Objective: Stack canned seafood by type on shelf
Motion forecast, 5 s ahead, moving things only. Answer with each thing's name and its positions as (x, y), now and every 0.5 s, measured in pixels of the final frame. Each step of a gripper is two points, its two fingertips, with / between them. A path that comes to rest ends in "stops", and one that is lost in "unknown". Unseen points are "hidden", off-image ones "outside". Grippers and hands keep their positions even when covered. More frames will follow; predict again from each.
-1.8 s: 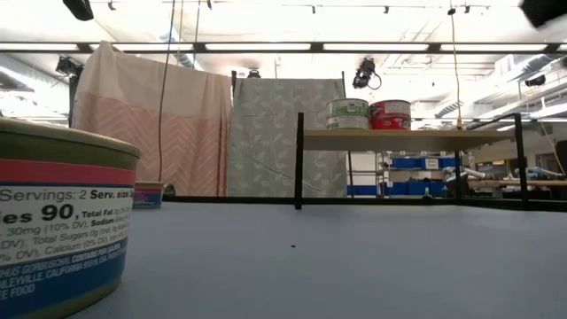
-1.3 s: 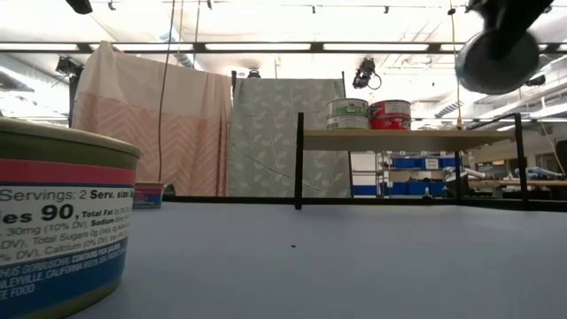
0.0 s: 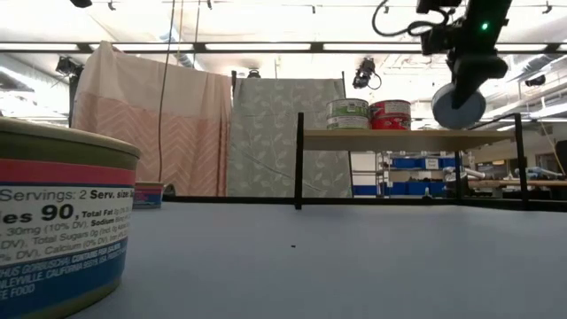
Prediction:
teal seafood can: (458, 106) (452, 111) (445, 112) (438, 113) (432, 113) (437, 119) stops
robot's right gripper: (456, 107)/(453, 102) (448, 115)/(447, 109) (438, 118)/(438, 113) (432, 121)/(432, 115) (429, 122)/(429, 117) (435, 129)/(436, 123) (429, 123)/(431, 116) (421, 97)/(425, 93) (396, 22)/(401, 30) outside outside

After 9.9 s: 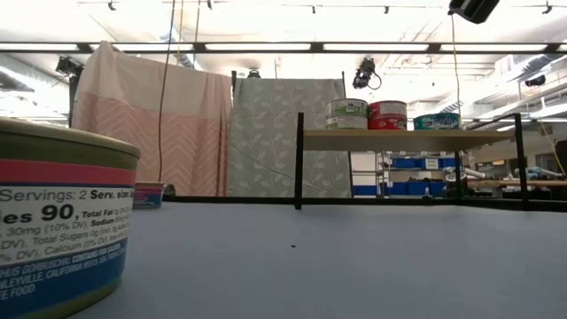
teal seafood can: hidden hidden hidden hidden (39, 165) (123, 173) (156, 175) stops
robot's left gripper: outside outside outside outside outside (6, 152)/outside (142, 64)/(106, 5) (186, 90)/(159, 46) (186, 114)/(162, 63) (168, 132)/(144, 81) (174, 169)/(154, 122)

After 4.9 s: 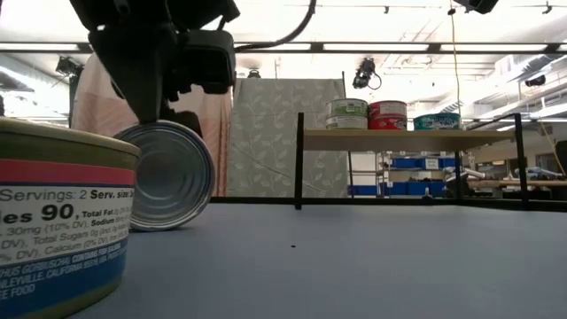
teal seafood can: (159, 175) (162, 175) (166, 174) (169, 173) (199, 140) (287, 69) (342, 40) (374, 48) (406, 55) (411, 32) (410, 1)
robot's left gripper: (173, 162)/(152, 114) (180, 174)/(160, 127) (183, 160)/(172, 135) (184, 161)/(173, 136) (217, 122)/(206, 98) (302, 54)/(300, 42) (333, 9)/(336, 2) (375, 21)/(377, 19) (407, 31)/(409, 32) (412, 40)/(415, 42) outside

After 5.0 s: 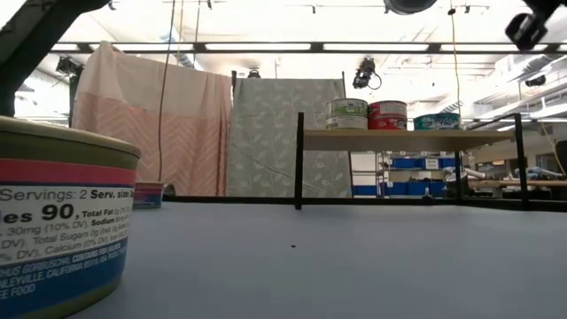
robot's right gripper: outside outside outside outside outside outside outside outside outside (453, 2)/(446, 13) (461, 36)/(458, 39)

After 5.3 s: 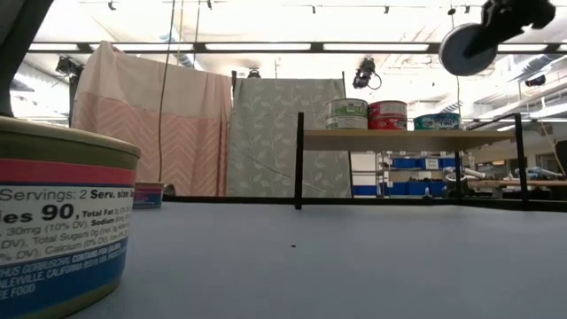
teal seafood can: (468, 50) (452, 68) (446, 85) (439, 90) (433, 100) (436, 99) (436, 98) (437, 101) (438, 104) stops
robot's right gripper: (465, 57)/(462, 55) (452, 76)/(449, 71) (445, 92)/(442, 87) (438, 98)/(436, 91) (433, 109)/(430, 103) (439, 110)/(434, 102) (442, 111)/(436, 103) (445, 114)/(438, 105) (445, 107)/(441, 99) (443, 95)/(442, 90) (429, 85)/(430, 85)

